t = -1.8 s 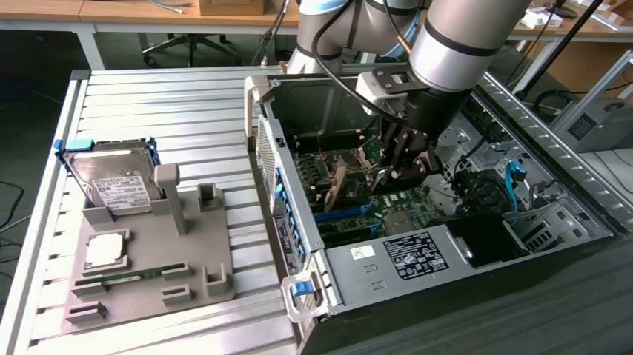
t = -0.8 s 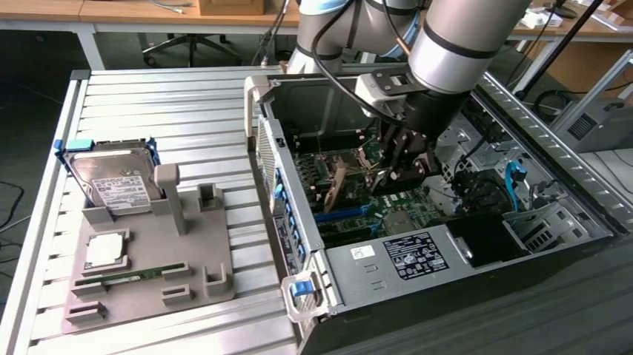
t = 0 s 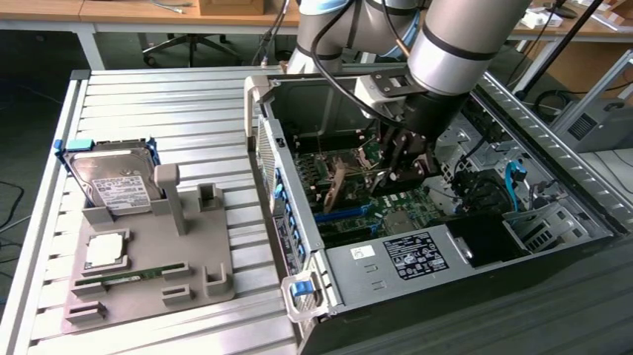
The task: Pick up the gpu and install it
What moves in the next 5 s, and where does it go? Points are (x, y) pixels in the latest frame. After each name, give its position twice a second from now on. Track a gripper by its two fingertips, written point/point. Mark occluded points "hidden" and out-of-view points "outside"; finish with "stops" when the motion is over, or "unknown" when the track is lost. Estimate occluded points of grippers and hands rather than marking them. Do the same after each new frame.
graphics card with metal bracket: (376, 184) (376, 185) (375, 186) (375, 186) (375, 186) (371, 187) (367, 187) stops
gripper: (382, 172)/(387, 181) (381, 174)/(386, 183) (380, 174)/(385, 183) (380, 175)/(384, 184) (380, 175)/(384, 184) (374, 176)/(378, 185) (372, 177)/(376, 186) stops

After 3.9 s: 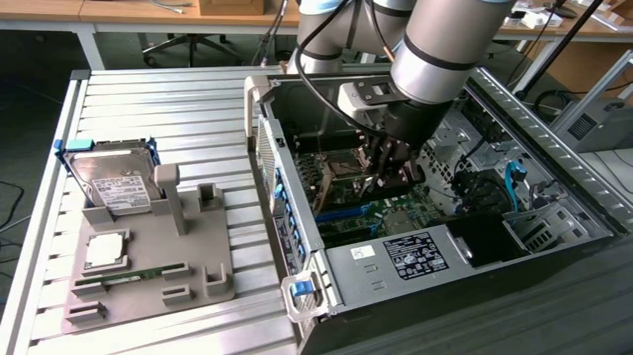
graphics card with metal bracket: (365, 188) (364, 188) (363, 188) (362, 188) (360, 187) (358, 187) (355, 187) (352, 187) (349, 187) stops
gripper: (371, 178)/(375, 187) (369, 178)/(373, 187) (368, 178)/(372, 187) (367, 179)/(371, 188) (365, 179)/(369, 188) (362, 177)/(366, 186) (357, 178)/(361, 187) (354, 179)/(358, 188) (351, 179)/(354, 188) stops

